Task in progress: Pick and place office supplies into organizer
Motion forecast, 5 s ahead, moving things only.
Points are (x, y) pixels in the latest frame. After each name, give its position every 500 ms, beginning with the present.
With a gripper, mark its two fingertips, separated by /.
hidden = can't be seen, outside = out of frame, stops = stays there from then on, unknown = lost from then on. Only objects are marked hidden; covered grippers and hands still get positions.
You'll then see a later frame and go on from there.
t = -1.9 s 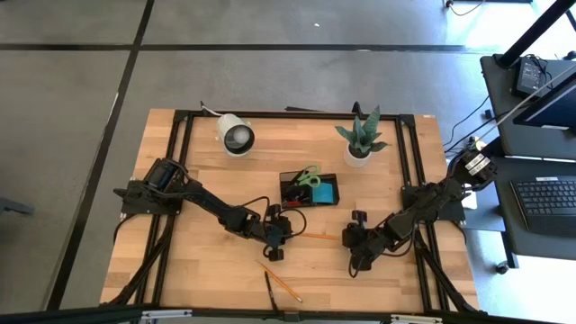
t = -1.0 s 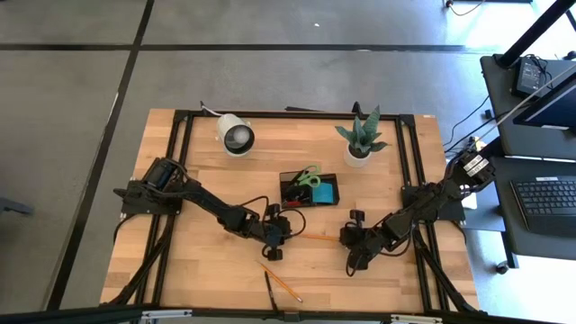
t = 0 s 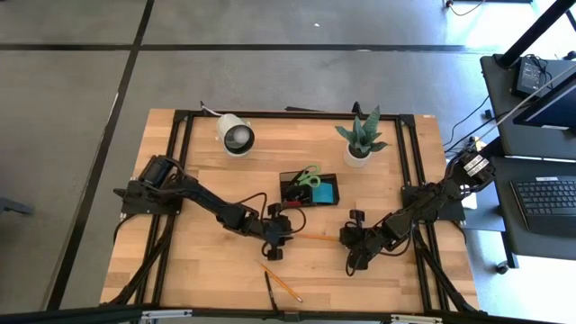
orange pencil: (314, 237) (314, 236) (315, 236) (317, 235) (301, 216) (289, 194) (288, 187) (288, 181) stops
robot's left gripper: (293, 231)/(293, 238) (294, 232)/(294, 235) (293, 234)/(293, 234) (293, 233)/(293, 234) (280, 215)/(280, 216) (263, 185)/(263, 186) (255, 176)/(255, 177) (258, 173)/(258, 174) (270, 172)/(271, 174) (271, 170)/(271, 175) (268, 189)/(267, 194)
robot's right gripper: (343, 240)/(343, 240) (343, 240)/(343, 240) (343, 239)/(343, 239) (348, 239)/(348, 228) stops

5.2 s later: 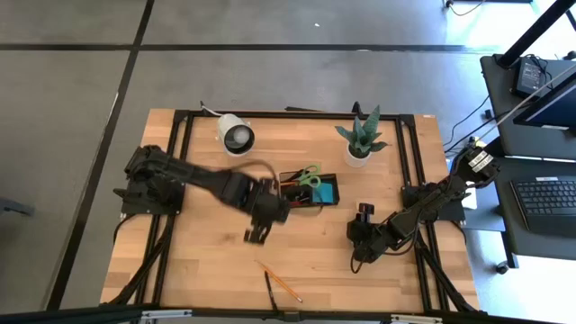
orange pencil: (280, 282) (280, 282) (280, 282) (280, 282) (280, 282) (284, 270) (295, 258) (301, 253) stops
robot's left gripper: (272, 210)/(271, 215) (266, 251)/(264, 255) (262, 255)/(258, 262) (262, 260)/(258, 266) (259, 262)/(257, 266) (261, 260)/(261, 260) (273, 253)/(273, 254) (277, 253)/(277, 253) stops
robot's right gripper: (348, 238)/(349, 225) (344, 242)/(345, 229) (341, 244)/(342, 231) (340, 242)/(341, 229) (340, 243)/(342, 230) (340, 243)/(342, 230) (331, 256)/(332, 244) (327, 252)/(328, 240) (336, 258)/(337, 245) (332, 258)/(333, 246) (332, 255)/(332, 249)

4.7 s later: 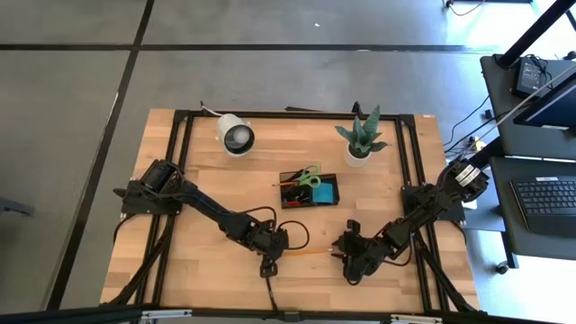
orange pencil: (304, 252) (305, 252) (305, 252) (311, 242) (314, 212) (306, 183) (301, 177) stops
robot's left gripper: (279, 252)/(279, 252) (282, 251)/(282, 251) (283, 250)/(283, 251) (287, 244)/(287, 252) (266, 234)/(267, 242) (261, 233)/(262, 241) (262, 232)/(262, 240) (262, 231)/(263, 240) (262, 229)/(263, 238) (261, 226)/(261, 235) (266, 259)/(260, 267)
robot's right gripper: (332, 257)/(333, 247) (332, 254)/(332, 250) (333, 253)/(333, 251) (338, 242)/(338, 241) (344, 212)/(344, 211) (340, 172)/(340, 171) (329, 170)/(329, 169) (318, 173)/(317, 171) (317, 169)/(313, 161) (331, 183)/(331, 170) (346, 213)/(347, 201)

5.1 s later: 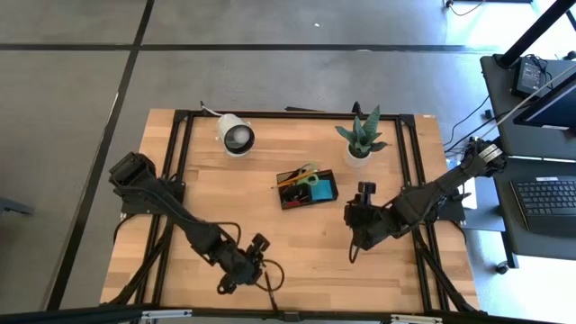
black pen: (271, 292) (271, 292) (272, 292) (275, 291) (278, 284) (283, 274) (296, 253) (307, 237) stops
robot's left gripper: (266, 264)/(260, 272) (271, 275)/(264, 282) (271, 273)/(267, 278) (261, 277)/(261, 278) (255, 278)/(255, 278) (267, 264)/(267, 264) (282, 238)/(282, 238) (288, 240)/(288, 241) stops
robot's right gripper: (347, 215)/(348, 203) (342, 218)/(343, 206) (342, 218)/(343, 206) (342, 218)/(343, 205) (344, 217)/(345, 204) (334, 223)/(337, 211) (333, 236)/(334, 224) (329, 237)/(330, 226) (324, 241)/(325, 232) (323, 240)/(323, 233) (322, 238)/(322, 236)

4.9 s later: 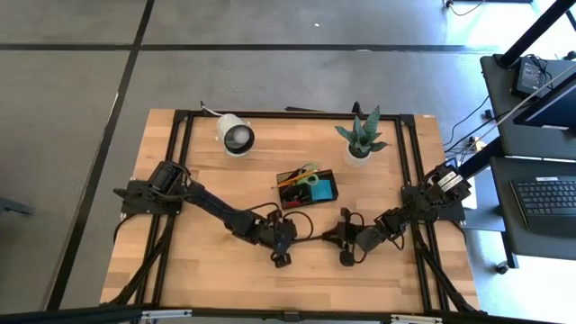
black pen: (310, 238) (311, 231) (312, 224) (311, 206) (301, 182) (296, 180) (295, 177) stops
robot's left gripper: (290, 241)/(290, 241) (289, 237)/(290, 243) (270, 228)/(272, 235) (258, 222)/(261, 228) (257, 221)/(260, 228) (257, 220)/(260, 227) (257, 218)/(260, 225) (258, 217)/(260, 224) (255, 201)/(257, 207) (263, 205)/(264, 209) (266, 184)/(265, 187)
robot's right gripper: (322, 238)/(322, 235) (322, 238)/(322, 235) (323, 230)/(323, 228) (326, 206)/(325, 204) (320, 178)/(320, 175) (313, 179)/(312, 177) (308, 181)/(307, 176) (308, 178)/(305, 166) (334, 194)/(335, 179) (346, 207)/(346, 193) (350, 205)/(350, 192)

